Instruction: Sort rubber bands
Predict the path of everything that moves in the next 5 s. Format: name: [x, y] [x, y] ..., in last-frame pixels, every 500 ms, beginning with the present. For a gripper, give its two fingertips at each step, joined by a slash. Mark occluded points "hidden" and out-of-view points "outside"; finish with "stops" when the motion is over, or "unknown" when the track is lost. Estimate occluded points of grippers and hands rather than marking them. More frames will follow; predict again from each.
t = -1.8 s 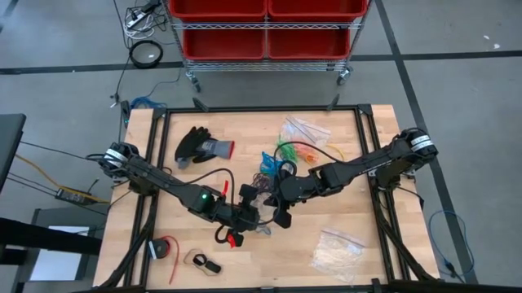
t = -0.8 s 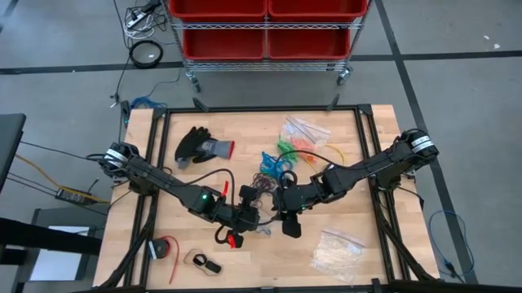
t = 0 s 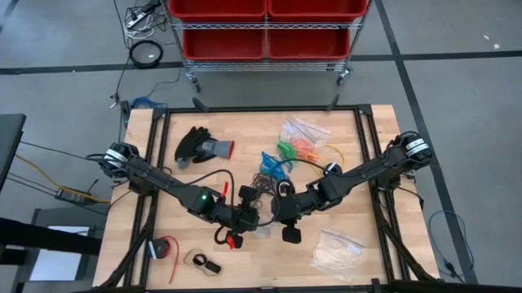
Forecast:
clear plastic zip bag: [264, 219] [265, 217] [265, 216] [265, 216] [265, 217] [264, 218] [264, 216] [265, 213] [264, 208] [262, 200] [264, 190]
robot's left gripper: [259, 218]/[259, 218] [259, 217]/[258, 218] [257, 213]/[256, 217] [258, 215]/[258, 215] [259, 216]/[259, 216] [261, 216]/[261, 217] [261, 216]/[261, 216] [259, 207]/[259, 208] [260, 215]/[259, 216] [262, 205]/[261, 210] [258, 191]/[257, 208]
robot's right gripper: [273, 220]/[273, 220] [274, 209]/[274, 209] [276, 206]/[276, 206] [273, 214]/[274, 209] [274, 215]/[274, 209] [274, 217]/[274, 211] [275, 215]/[275, 214] [275, 199]/[275, 199] [274, 190]/[274, 190] [266, 190]/[266, 190] [276, 179]/[276, 179]

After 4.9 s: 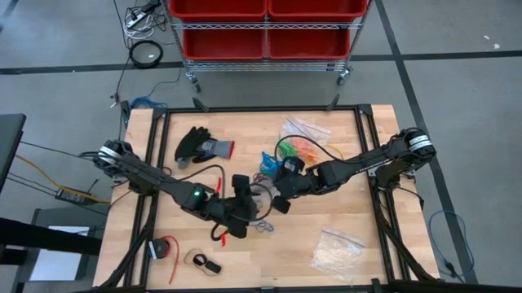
clear plastic zip bag: [261, 194] [274, 173] [294, 176] [291, 177] [290, 179] [286, 179] stops
robot's left gripper: [260, 194]/[259, 210] [240, 187]/[242, 203] [246, 216]/[243, 230] [252, 227]/[247, 237] [255, 229]/[253, 236] [260, 224]/[258, 231] [266, 214]/[267, 221] [269, 221]/[269, 221] [263, 217]/[263, 218] [272, 214]/[270, 224] [272, 216]/[271, 223]
robot's right gripper: [273, 183]/[273, 183] [290, 169]/[290, 169] [308, 176]/[308, 176] [308, 179]/[308, 179] [307, 180]/[307, 180] [303, 181]/[303, 181] stops

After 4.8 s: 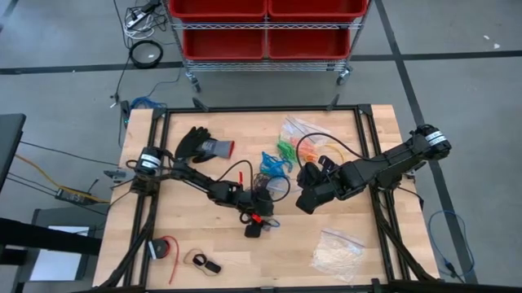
light blue rubber bands: [270, 223] [269, 223] [267, 221] hidden hidden hidden [283, 190] hidden hidden hidden hidden
robot's left gripper: [273, 215]/[271, 225] [271, 219]/[271, 219] [272, 218]/[272, 218] [278, 188]/[278, 188] [282, 181]/[282, 181] [281, 180]/[281, 180] [285, 186]/[285, 186] [282, 184]/[282, 184] [283, 182]/[283, 185] stops
robot's right gripper: [302, 182]/[302, 182] [301, 182]/[301, 182] [301, 182]/[301, 182] [298, 183]/[298, 183] [295, 185]/[295, 185] [293, 186]/[293, 186] [291, 185]/[291, 185] [286, 187]/[286, 187] [285, 190]/[285, 190] [291, 191]/[291, 191] [282, 204]/[282, 195]

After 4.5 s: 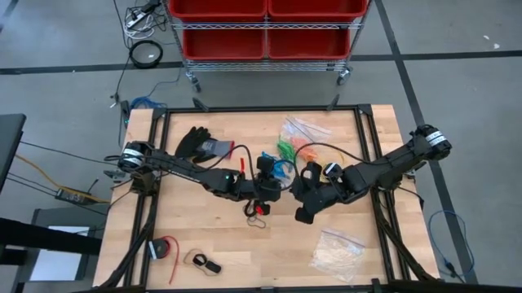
robot's left gripper: [280, 179]/[280, 183] [281, 179]/[281, 183] [280, 180]/[280, 183] [280, 180]/[280, 183] [279, 181]/[279, 184] [278, 185]/[278, 188] [277, 184]/[276, 188] [276, 180]/[276, 183] [276, 175]/[275, 178] [276, 168]/[276, 172] [276, 169]/[275, 172]
robot's right gripper: [291, 191]/[291, 191] [282, 204]/[282, 195] [278, 199]/[278, 190] [282, 192]/[283, 183] [279, 193]/[279, 185] [275, 194]/[275, 186] [280, 195]/[279, 188] [284, 197]/[284, 190] [291, 201]/[290, 194] [294, 194]/[292, 188] [297, 177]/[295, 172]

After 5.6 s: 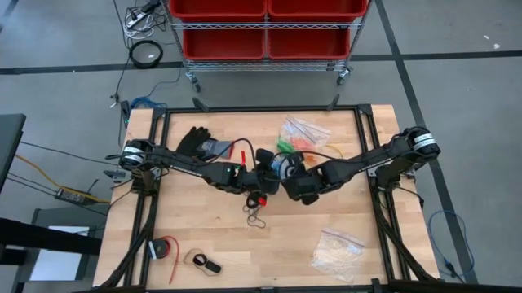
clear plastic zip bag: [283, 168] [278, 181] [275, 191] [273, 199] [271, 207] [272, 211] [274, 214] [277, 216] [279, 217] [278, 210] [281, 202]
light blue rubber bands: hidden hidden hidden hidden [269, 223] [270, 221] [270, 219] [270, 218] [269, 218] [270, 215] [273, 209]
robot's left gripper: [276, 170]/[275, 173] [276, 176]/[276, 179] [272, 194]/[271, 198] [273, 204]/[271, 209] [274, 201]/[269, 214] [272, 204]/[269, 213] [269, 208]/[269, 208] [268, 206]/[268, 206] [269, 205]/[269, 205] [271, 197]/[269, 203] [254, 180]/[251, 191]
robot's right gripper: [291, 176]/[290, 173] [286, 189]/[286, 189] [279, 207]/[279, 207] [282, 211]/[282, 211] [281, 213]/[281, 213] [280, 213]/[280, 213] [283, 213]/[283, 211] [295, 216]/[293, 209] [293, 212]/[293, 211] [295, 207]/[295, 207] [302, 202]/[302, 202]

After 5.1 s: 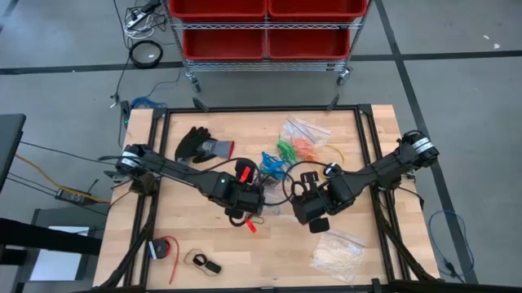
clear plastic zip bag: [281, 201] [285, 207] [286, 208] [285, 208] [284, 209] [282, 209] [279, 210] [275, 211] [271, 214] [273, 217] [279, 217]
light blue rubber bands: [274, 208] [277, 211] [277, 211] [276, 210] [275, 211] [273, 211] [269, 214] [265, 214] [261, 216] [262, 219] [271, 215]
bright blue rubber bands: [268, 168] [268, 168] [267, 168] [267, 168] [263, 172] [259, 176] [267, 192] [275, 195] [275, 201] [278, 198] [281, 195]
robot's left gripper: [250, 178]/[247, 189] [251, 174]/[250, 182] [262, 164]/[261, 172] [262, 167]/[262, 171] [259, 169]/[259, 169] [256, 165]/[256, 165] [271, 182]/[271, 183] [276, 185]/[276, 185] [273, 198]/[273, 198] [273, 192]/[273, 195] [275, 197]/[275, 200]
robot's right gripper: [303, 203]/[303, 203] [310, 210]/[310, 210] [306, 211]/[306, 211] [306, 211]/[306, 211] [306, 212]/[306, 212] [305, 213]/[305, 213] [299, 215]/[299, 215] [296, 213]/[296, 213] [294, 214]/[294, 214] [290, 218]/[290, 218] [298, 211]/[298, 211]

